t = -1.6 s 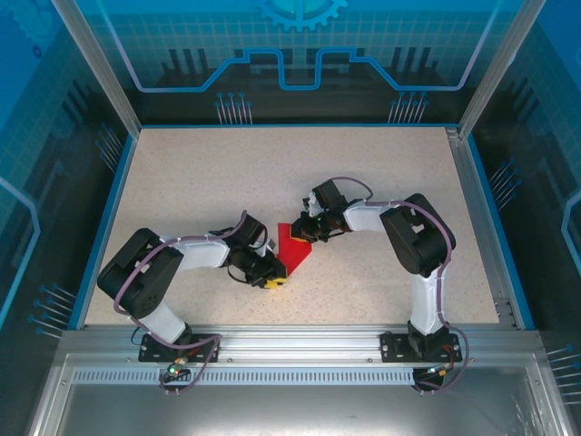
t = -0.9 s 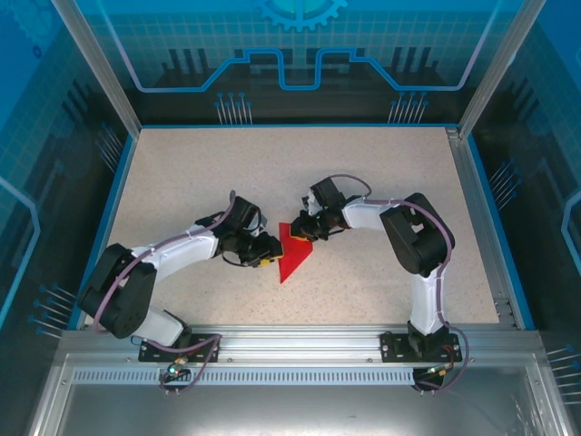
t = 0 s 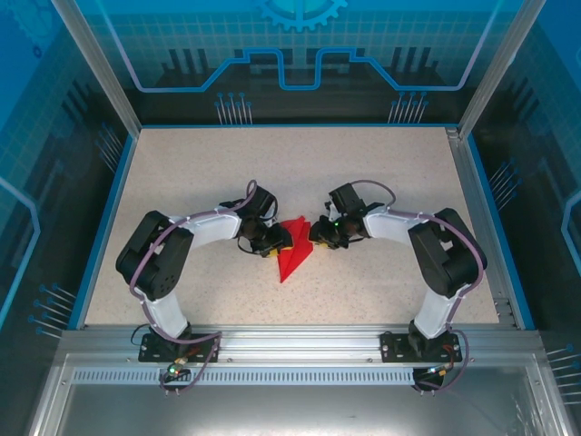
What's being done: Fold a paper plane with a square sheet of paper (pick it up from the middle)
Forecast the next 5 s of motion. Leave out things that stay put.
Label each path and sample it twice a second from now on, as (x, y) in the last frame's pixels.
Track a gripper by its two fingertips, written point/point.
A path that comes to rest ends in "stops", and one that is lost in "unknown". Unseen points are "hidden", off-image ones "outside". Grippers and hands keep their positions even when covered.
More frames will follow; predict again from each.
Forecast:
red folded paper: (293, 245) (293, 245) (293, 245) (293, 245) (293, 245) (293, 244) (292, 244) (292, 242) (311, 228) (326, 219) (302, 242)
robot's left gripper: (280, 252)/(290, 248) (280, 254)/(289, 249) (280, 254)/(289, 250) (280, 254)/(288, 251) (280, 255)/(288, 251) (280, 254)/(287, 251) (280, 253)/(286, 250) (276, 254)/(283, 252) (258, 236)/(268, 232) (222, 243)/(235, 233) (212, 250)/(227, 238)
robot's right gripper: (310, 240)/(316, 242) (305, 251)/(312, 254) (304, 252)/(311, 256) (302, 257)/(309, 261) (300, 256)/(307, 261) (294, 245)/(301, 251) (293, 243)/(299, 247) (289, 242)/(293, 244) (303, 215)/(305, 215) (329, 216)/(332, 215) (291, 244)/(303, 238)

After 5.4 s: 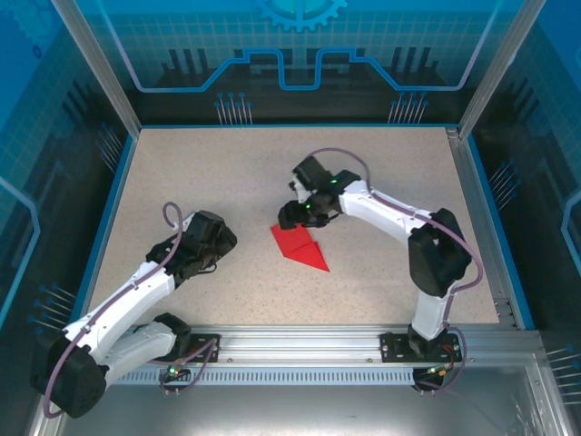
robot's left gripper: (211, 251)/(227, 238) (232, 252)/(248, 240) (243, 252)/(259, 241) (246, 252)/(262, 241) (250, 251)/(266, 241) (253, 250)/(269, 240) (253, 250)/(269, 240) (257, 250)/(273, 239) (262, 249)/(277, 238) stops
robot's right gripper: (284, 227)/(302, 226) (295, 231)/(300, 232) (301, 231)/(306, 234) (303, 224)/(311, 228) (305, 233)/(318, 236) (306, 246)/(318, 247) (304, 250)/(317, 251) (307, 247)/(313, 248) (305, 242)/(318, 246) (302, 245)/(312, 247) (302, 244)/(305, 245)

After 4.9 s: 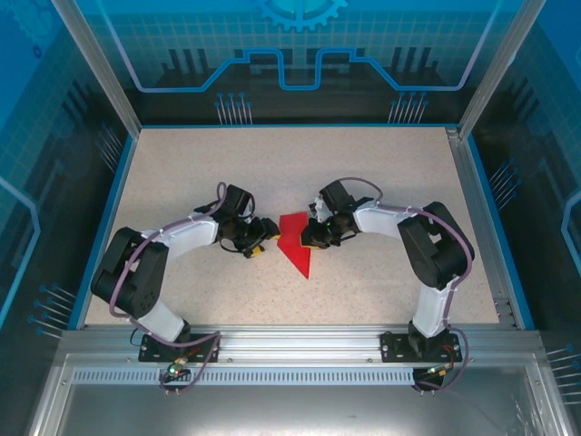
robot's left gripper: (263, 249)/(277, 237) (269, 243)/(281, 229) (274, 239)/(284, 225) (276, 236)/(285, 222) (280, 232)/(285, 222) (279, 235)/(284, 227) (279, 236)/(282, 232) (281, 238)/(282, 237) (280, 240)/(280, 239) stops
robot's right gripper: (302, 245)/(305, 245) (300, 239)/(302, 239) (297, 237)/(298, 238) (295, 235)/(297, 236) (296, 238)/(298, 239) (297, 240)/(299, 241) (297, 240)/(299, 241) (303, 238)/(316, 242) (306, 243)/(321, 240) (293, 262)/(307, 252) (291, 263)/(299, 256)

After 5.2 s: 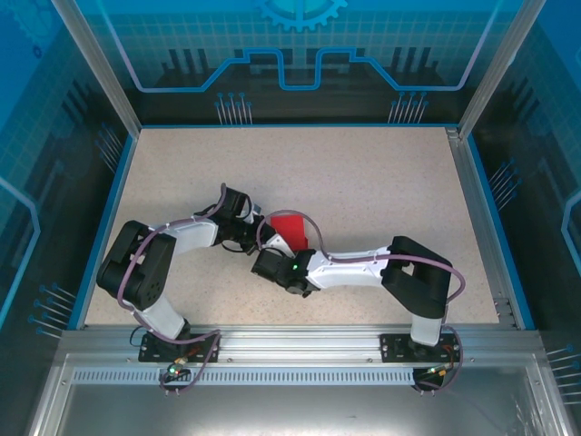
robot's left gripper: (278, 242)/(279, 241) (278, 241)/(279, 240) (278, 242)/(279, 240) (277, 243)/(278, 241) (269, 245)/(280, 234) (261, 246)/(275, 234) stops
robot's right gripper: (291, 264)/(297, 259) (293, 262)/(297, 259) (295, 261)/(296, 261) (296, 262)/(298, 260) (298, 265)/(298, 265) (303, 267)/(303, 267) (305, 265)/(305, 264) (303, 262)/(304, 262) (298, 263)/(298, 263) (297, 259)/(297, 259) (293, 256)/(293, 256)

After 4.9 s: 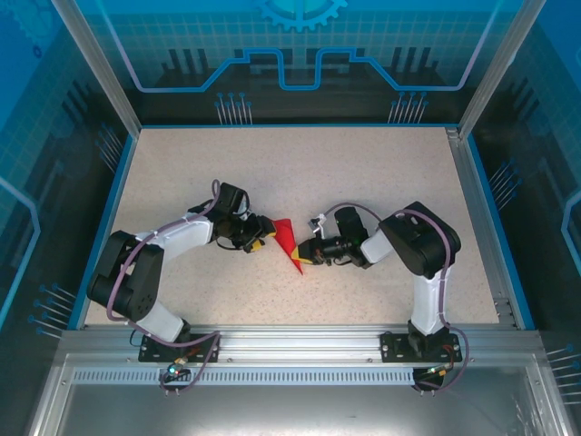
robot's left gripper: (264, 244)/(274, 234) (263, 244)/(274, 236) (278, 233)/(278, 232) (283, 232)/(283, 232) (284, 237)/(284, 236) stops

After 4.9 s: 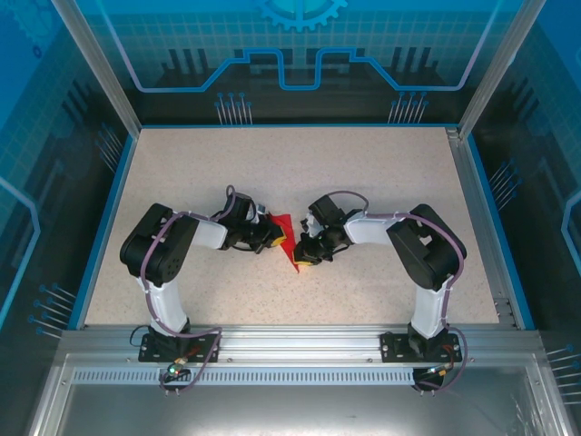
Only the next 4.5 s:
robot's right gripper: (295, 262)/(297, 263) (296, 264)/(299, 265) (297, 267)/(299, 267) (297, 265)/(303, 266) (301, 263)/(307, 264) (289, 252)/(291, 253) (287, 258)/(290, 259) (288, 258)/(291, 258) (293, 265)/(295, 266) (290, 257)/(293, 257)

